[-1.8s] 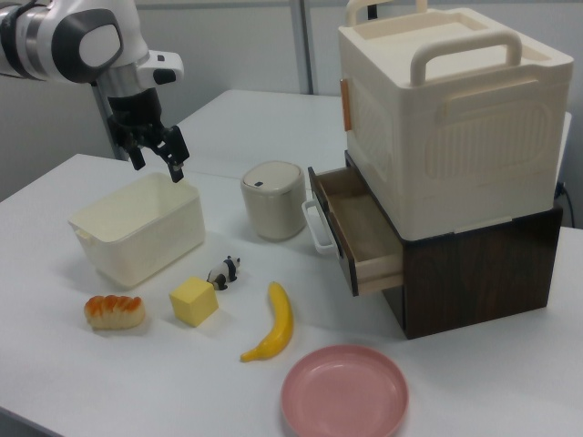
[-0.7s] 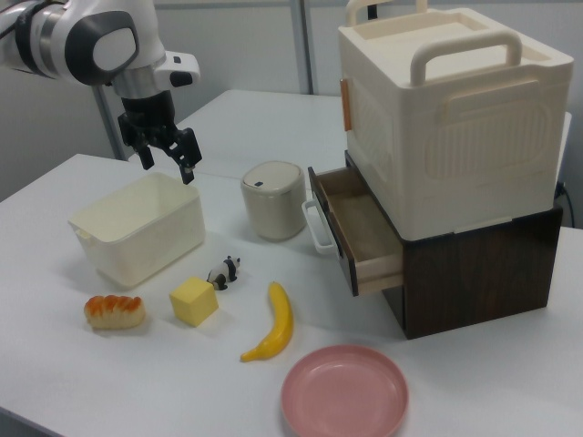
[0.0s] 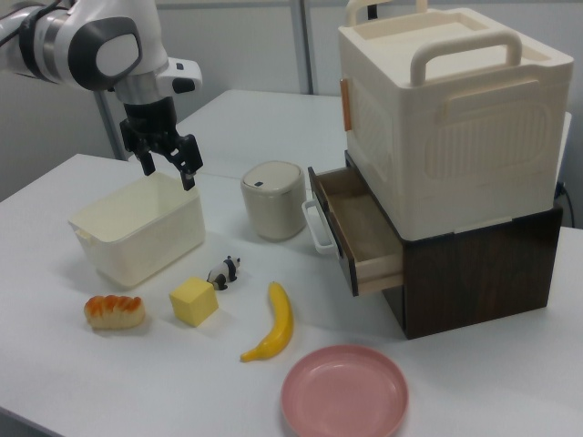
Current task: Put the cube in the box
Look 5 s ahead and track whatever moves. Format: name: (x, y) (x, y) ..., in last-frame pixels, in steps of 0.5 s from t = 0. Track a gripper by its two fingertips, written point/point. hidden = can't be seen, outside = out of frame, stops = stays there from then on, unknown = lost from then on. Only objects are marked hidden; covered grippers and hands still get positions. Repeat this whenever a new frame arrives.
yellow cube: (193, 301) (193, 301) (193, 301) (193, 301) (193, 301) (194, 301) (196, 293) (198, 261) (184, 231) (155, 202) hidden
gripper: (189, 188)/(153, 175) (201, 209)/(166, 195) (211, 257)/(176, 247) (214, 281)/(179, 274) (217, 290)/(183, 283) (213, 302)/(183, 297) (210, 300)/(189, 296) (214, 264)/(193, 260) (210, 225)/(190, 221) (174, 197)/(155, 193) (140, 187)/(119, 183)

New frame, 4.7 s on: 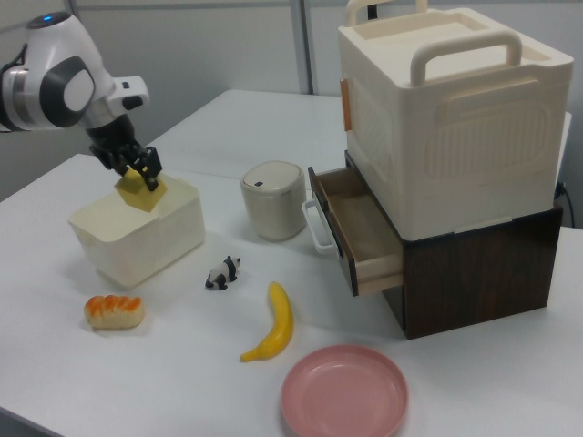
gripper: (155, 189)/(135, 185) (137, 187)/(112, 183) (140, 183)/(106, 178) (138, 191)/(106, 184) (152, 185)/(122, 175) (180, 188)/(151, 178) (188, 192)/(160, 181) stops

